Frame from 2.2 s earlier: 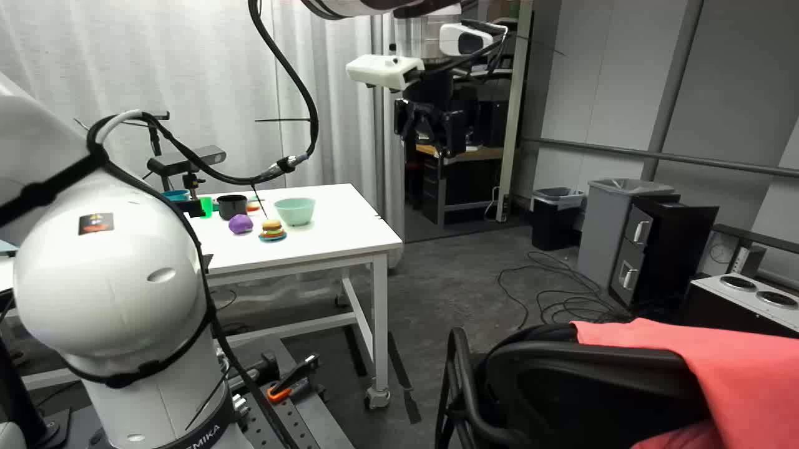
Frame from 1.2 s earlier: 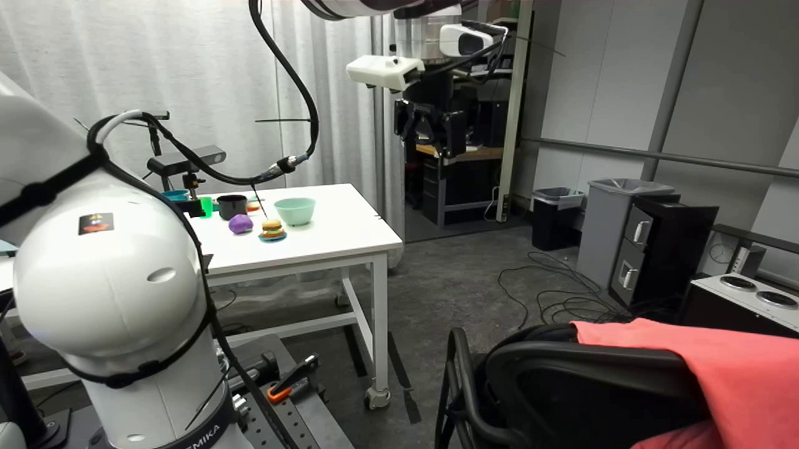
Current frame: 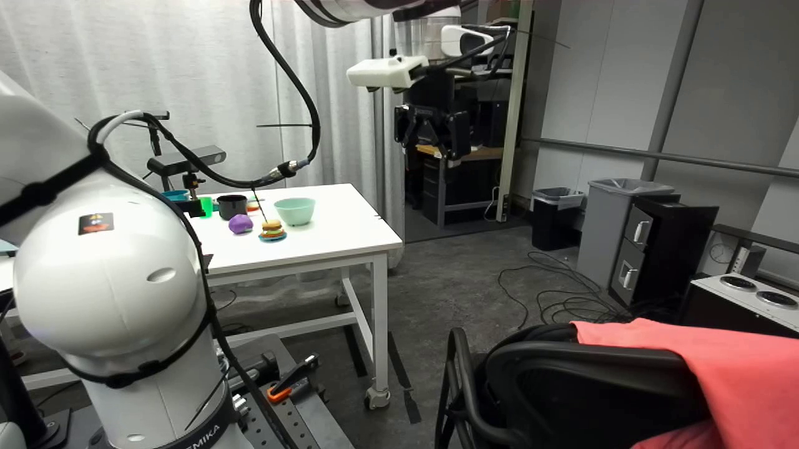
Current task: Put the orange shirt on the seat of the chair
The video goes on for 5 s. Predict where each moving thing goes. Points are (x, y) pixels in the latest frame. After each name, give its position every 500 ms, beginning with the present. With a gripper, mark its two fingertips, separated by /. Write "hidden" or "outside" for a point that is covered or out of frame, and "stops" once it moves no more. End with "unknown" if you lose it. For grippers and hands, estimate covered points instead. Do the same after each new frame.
gripper: (450, 181)/(415, 169) (467, 181)/(424, 180) (470, 179)/(426, 180) (471, 180)/(428, 181) (487, 172)/(442, 179) (538, 140)/(490, 156) (554, 140)/(506, 155) (578, 167)/(525, 181) (580, 245)/(533, 248) (607, 275)/(559, 278) (644, 308)/(590, 309)

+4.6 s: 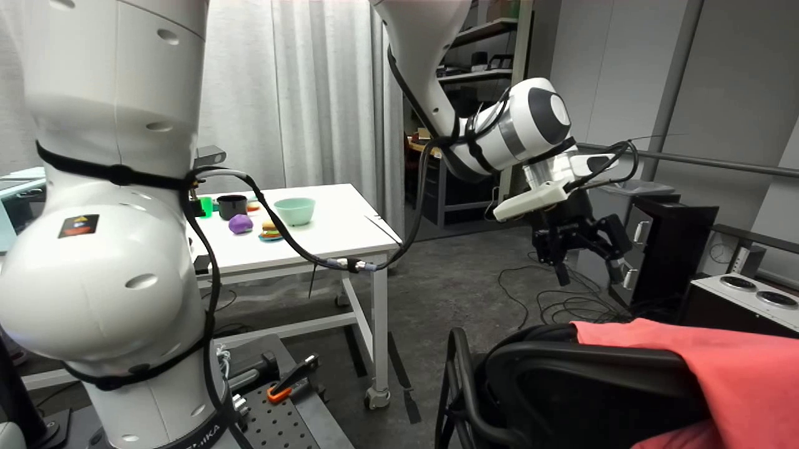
orange shirt: (714, 380) (714, 380) (714, 381) (715, 384) (715, 385) (716, 380) (702, 359) (664, 321) (615, 277) (531, 216) (552, 243)
gripper: (616, 281)/(568, 283) (647, 316)/(592, 315) (650, 347)/(595, 343) (655, 362)/(599, 357) (656, 372)/(628, 369) (651, 366)/(645, 365) (668, 276)/(663, 276) (626, 167)/(622, 168) (566, 108)/(563, 109) (553, 89)/(550, 90) (575, 121)/(573, 121)

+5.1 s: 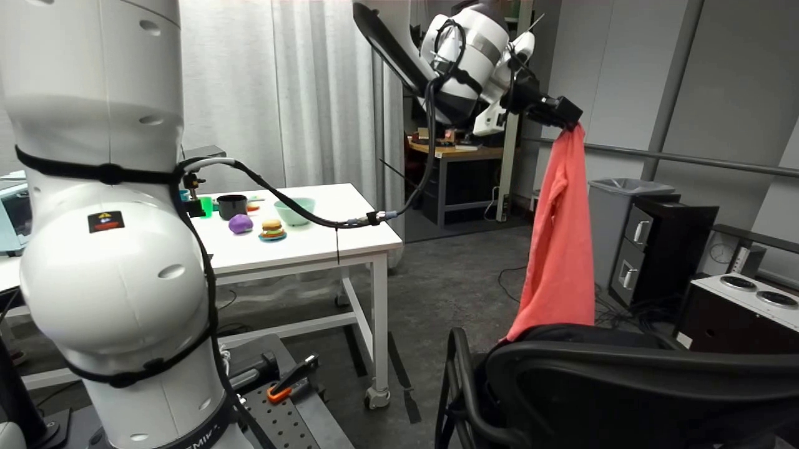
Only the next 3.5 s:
orange shirt: (558, 249) (558, 261) (569, 282) hidden hidden hidden hidden hidden
gripper: (578, 128)/(575, 128) (595, 157)/(592, 157) (596, 188)/(590, 186) (601, 208)/(585, 200) (594, 210)/(574, 200) (607, 185)/(583, 175) stops

